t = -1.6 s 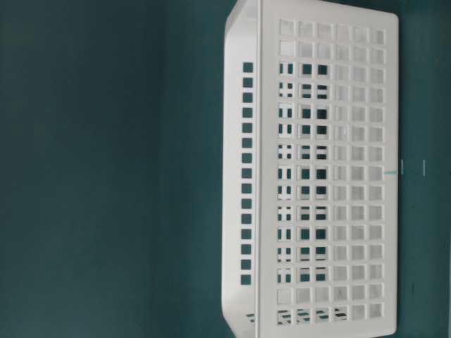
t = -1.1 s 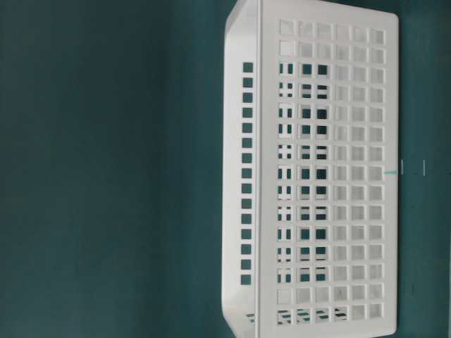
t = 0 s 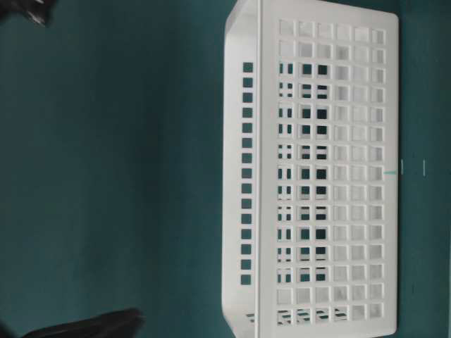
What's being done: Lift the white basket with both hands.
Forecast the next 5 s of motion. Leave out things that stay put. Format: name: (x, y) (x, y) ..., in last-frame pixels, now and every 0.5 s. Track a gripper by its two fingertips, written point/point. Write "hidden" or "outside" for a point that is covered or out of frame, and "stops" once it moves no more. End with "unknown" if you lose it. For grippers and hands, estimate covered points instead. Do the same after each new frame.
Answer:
white perforated plastic basket: (310, 170) (310, 170) (310, 170) (310, 170) (310, 170) (310, 170) (310, 169) (309, 168) (305, 169) (299, 168) (319, 169)
left gripper: (140, 312)/(142, 318) (158, 325)/(160, 329) (173, 331)/(174, 334) (194, 315)/(195, 320) (246, 305)/(246, 308) (283, 297)/(283, 303) (289, 300)/(281, 318) (294, 312)/(277, 337) (290, 315)/(273, 337) (282, 319)/(266, 337) (299, 336)/(283, 337)
right gripper: outside outside (206, 17)/(206, 13) (230, 36)/(230, 33) (273, 43)/(273, 41) (307, 49)/(306, 43) (310, 40)/(305, 20) (312, 31)/(303, 0) (308, 29)/(299, 0) (298, 21)/(288, 0) (315, 17)/(305, 0)

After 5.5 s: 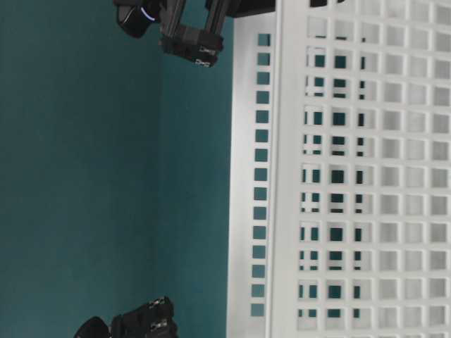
white perforated plastic basket: (342, 169) (349, 169) stops
left gripper: (321, 337)/(303, 337) (345, 337)/(328, 337) (356, 337)/(338, 337) (356, 337)/(338, 337) (345, 337)/(342, 337) (342, 337)/(340, 337) outside outside outside outside outside
right gripper: (344, 1)/(331, 0) (366, 0)/(352, 0) (373, 0)/(359, 0) (375, 0)/(361, 0) (373, 14)/(372, 8) (372, 5)/(371, 1) outside outside outside outside outside

